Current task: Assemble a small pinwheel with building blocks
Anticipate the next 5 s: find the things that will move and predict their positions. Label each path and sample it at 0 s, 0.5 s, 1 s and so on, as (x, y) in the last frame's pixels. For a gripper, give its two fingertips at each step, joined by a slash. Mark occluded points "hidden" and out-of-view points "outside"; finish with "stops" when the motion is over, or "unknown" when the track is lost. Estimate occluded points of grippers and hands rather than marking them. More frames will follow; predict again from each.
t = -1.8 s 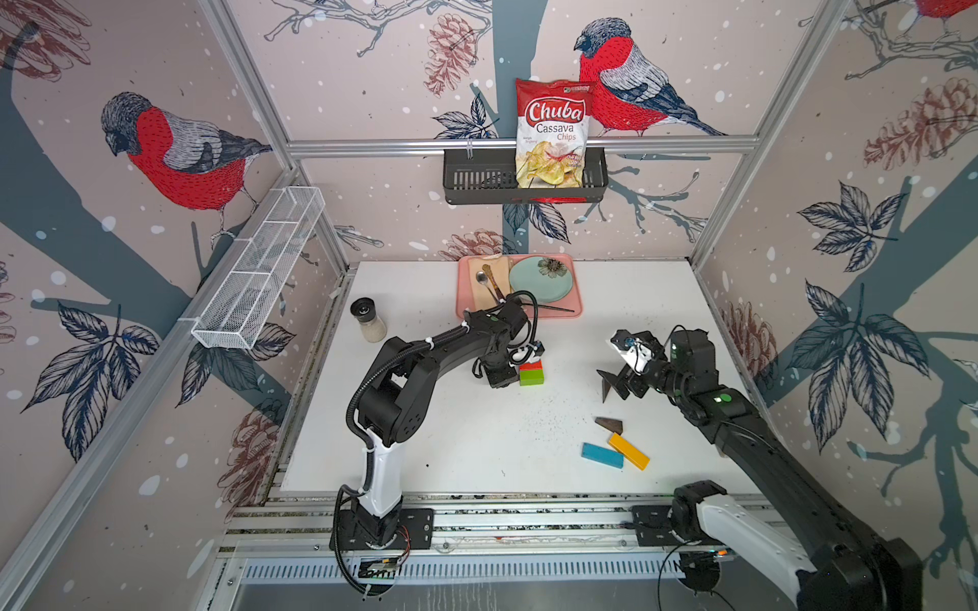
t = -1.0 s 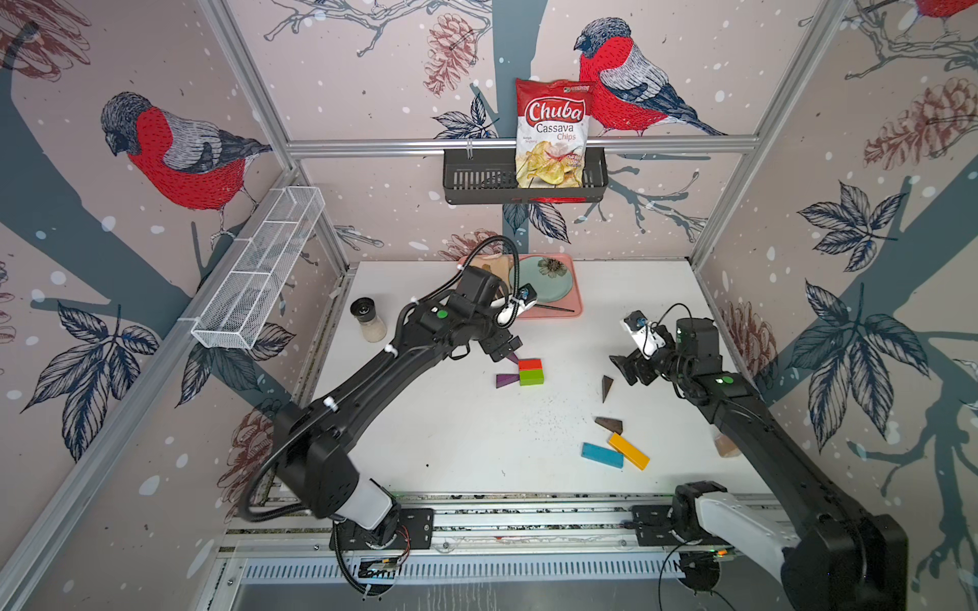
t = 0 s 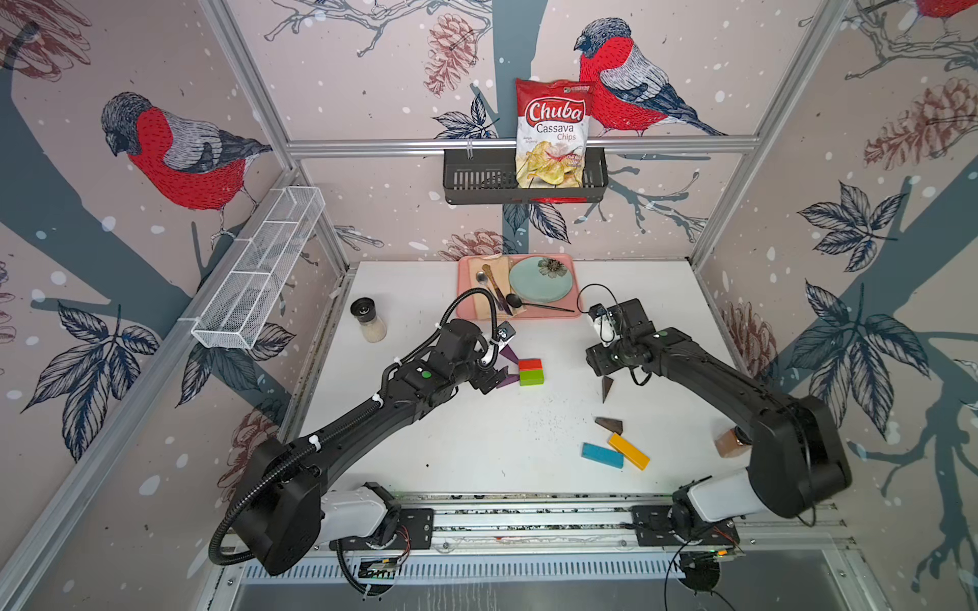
robot's right gripper: (589, 360)/(611, 349) (620, 355)/(624, 329) (594, 409)/(602, 387) (616, 426)/(627, 411) (611, 432)/(618, 419) (613, 434)/(620, 422) (614, 428)/(621, 416) (621, 421)/(630, 409) (612, 427)/(620, 415) (619, 418)/(628, 406) (624, 434)/(633, 422)

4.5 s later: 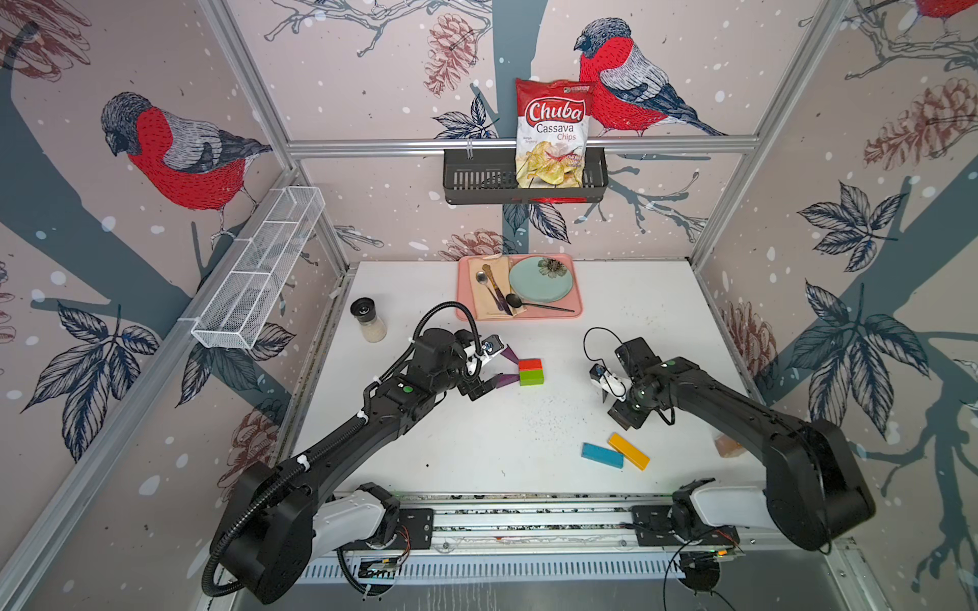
robot's left gripper: (480, 337)/(500, 373) (482, 335)/(502, 370) (481, 333)/(501, 368) (498, 318)/(519, 338) (553, 337)/(561, 345) (570, 329)/(577, 334) (575, 331)/(580, 334) (580, 336)/(582, 337) (549, 326)/(552, 328) (527, 341)/(529, 346) (526, 331)/(528, 336)
robot's right gripper: (619, 418)/(628, 406) (624, 434)/(633, 422) (621, 426)/(627, 418) (614, 401)/(619, 390) (605, 359)/(609, 348) (591, 349)/(596, 337) (582, 343)/(586, 332) (583, 345)/(587, 333) (599, 340)/(626, 305) (559, 322)/(576, 290) (539, 336)/(548, 307)

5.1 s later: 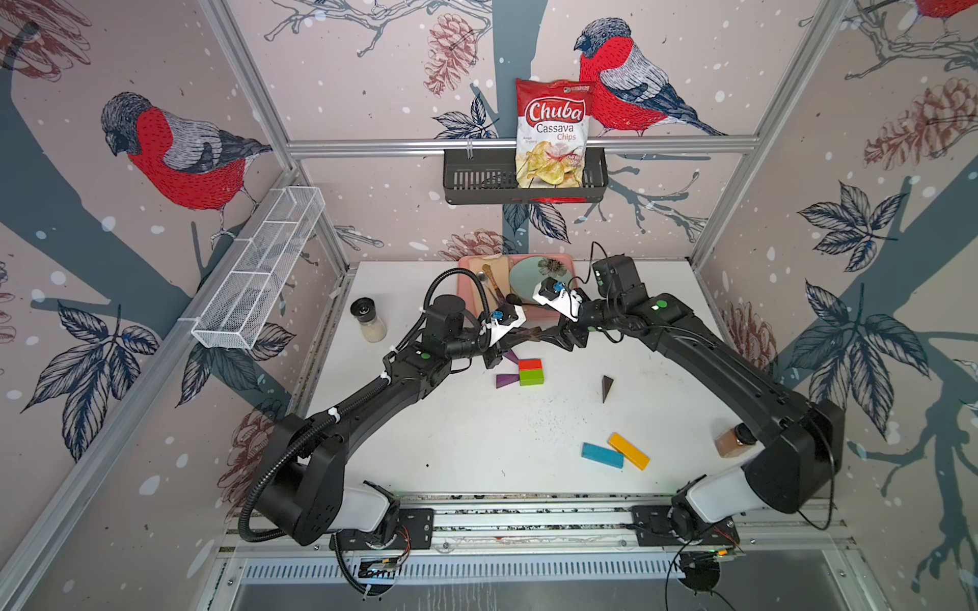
brown wedge block: (530, 333) (530, 333) (530, 332) (530, 331) (539, 329) (551, 331) (552, 339) (551, 346) stops
robot's left gripper: (527, 331)/(529, 336) (527, 331)/(529, 336) (526, 330)/(528, 335) (525, 328)/(527, 333) (522, 320)/(529, 337) (483, 323)/(506, 355) (469, 332)/(495, 361) stops
robot's right gripper: (536, 335)/(544, 308) (533, 336)/(539, 311) (530, 335)/(534, 318) (530, 335)/(531, 326) (532, 333)/(533, 324) (553, 335)/(552, 325) (555, 339)/(551, 331) (554, 349)/(549, 341) stops

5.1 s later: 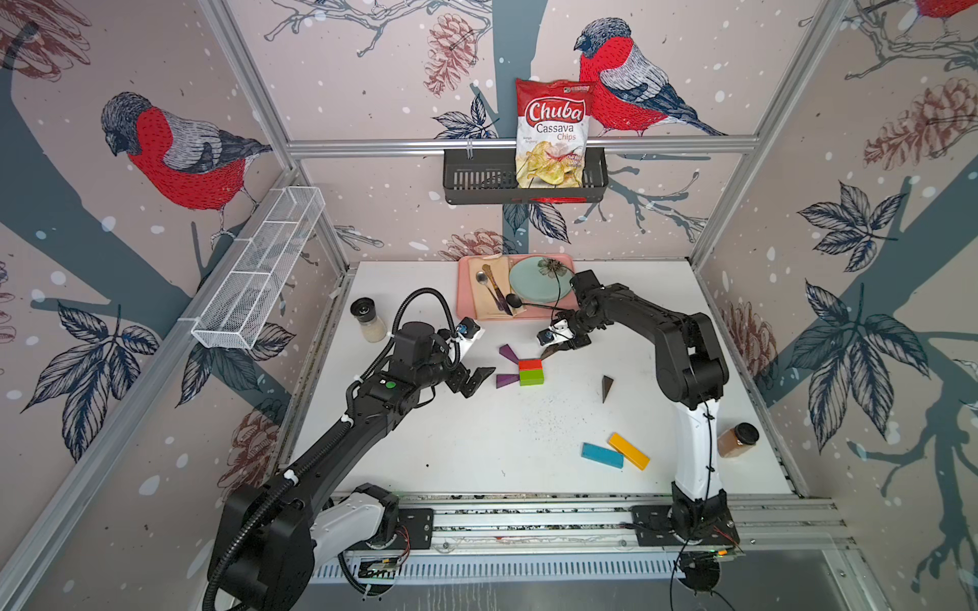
robot's left gripper: (468, 339)/(493, 368) (470, 338)/(495, 366) (484, 326)/(505, 356) (488, 331)/(508, 364) (488, 323)/(509, 356) (483, 323)/(506, 355) stops
robot's right gripper: (554, 350)/(547, 337) (564, 338)/(560, 323) (578, 341)/(607, 322) (617, 336)/(653, 322) (635, 358)/(634, 335) (619, 386)/(613, 373) (614, 390)/(606, 373) (607, 391)/(599, 374) (597, 381)/(590, 364) (598, 381)/(594, 371) (598, 379)/(596, 373)

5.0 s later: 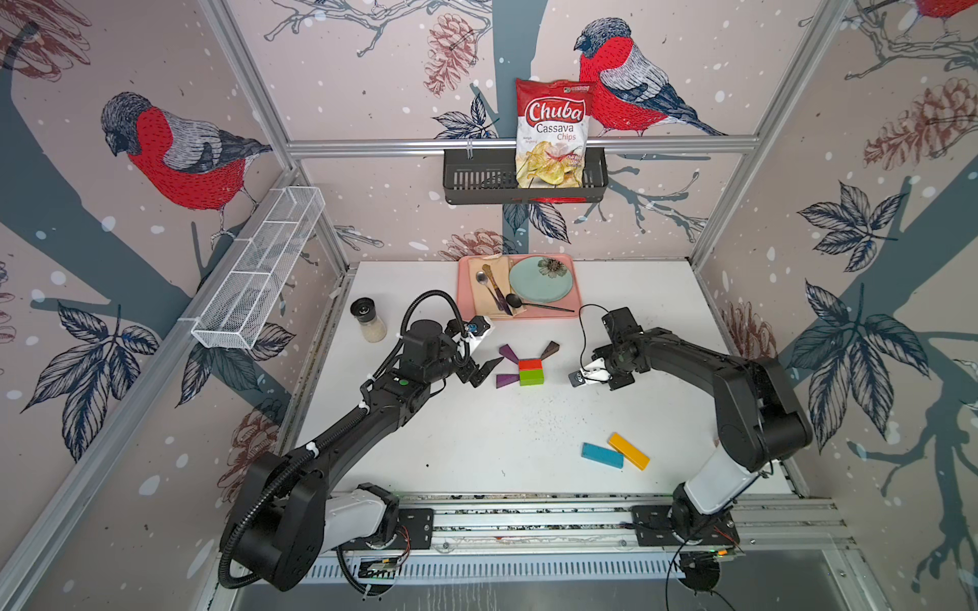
brown wedge block: hidden hidden (611, 370) (611, 370) (611, 370) (611, 370) (611, 370) hidden (574, 375) (562, 379) (559, 380)
robot's left gripper: (478, 326)/(502, 357) (477, 325)/(500, 355) (478, 324)/(501, 355) (478, 324)/(500, 355) (476, 327)/(499, 358) (476, 327)/(499, 358) (477, 326)/(499, 357) (475, 326)/(498, 356) (462, 327)/(488, 356) stops
robot's right gripper: (598, 379)/(596, 373) (599, 384)/(589, 357) (625, 367)/(620, 330) (625, 375)/(622, 355) (619, 369)/(616, 354) (618, 373)/(615, 361) (615, 374)/(613, 365) (603, 371)/(601, 363) (574, 379)/(572, 371) (568, 387)/(566, 378) (565, 388)/(563, 379)

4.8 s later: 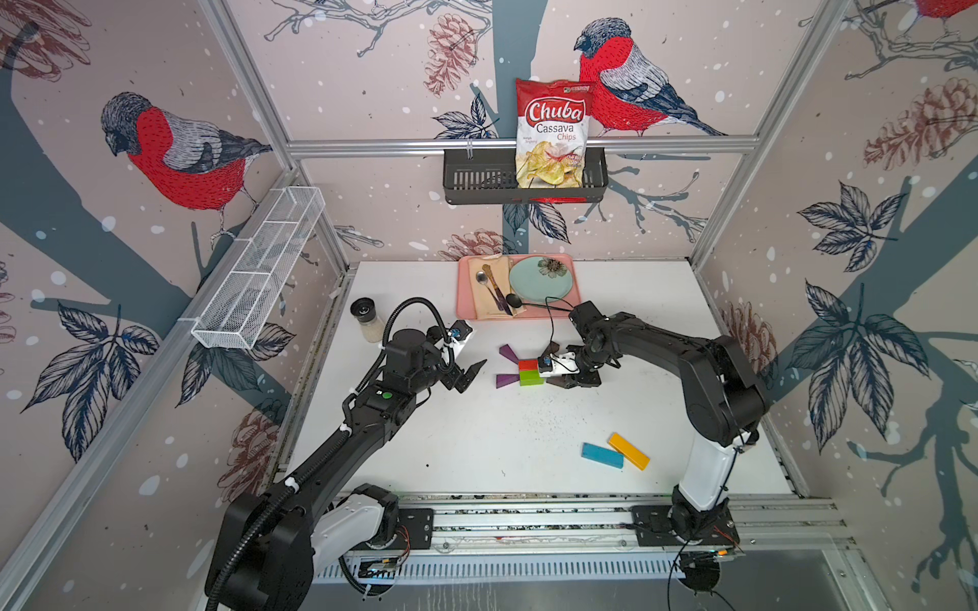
blue rectangular block: (602, 455) (602, 455) (602, 455) (602, 455) (602, 455) (602, 455) (602, 455) (593, 443) (551, 425) (535, 415) (537, 418)
orange rectangular block: (628, 451) (628, 451) (628, 451) (628, 451) (628, 451) (628, 451) (628, 451) (639, 431) stops
robot's left gripper: (458, 331)/(485, 360) (458, 332)/(485, 361) (459, 333)/(485, 362) (453, 320)/(484, 345) (462, 353)/(486, 381) (459, 359)/(482, 389) (456, 357)/(480, 386) (451, 355)/(477, 383) (436, 335)/(469, 358) (416, 316)/(453, 332) (408, 323)/(446, 339)
robot's right gripper: (566, 387)/(564, 379) (564, 387)/(561, 377) (567, 395)/(561, 361) (582, 359)/(598, 322) (584, 421)/(596, 382) (591, 456)/(593, 422) (596, 467)/(597, 437) (588, 449)/(590, 436) (538, 417)/(545, 409) (524, 412)/(535, 409) (527, 413)/(538, 411)

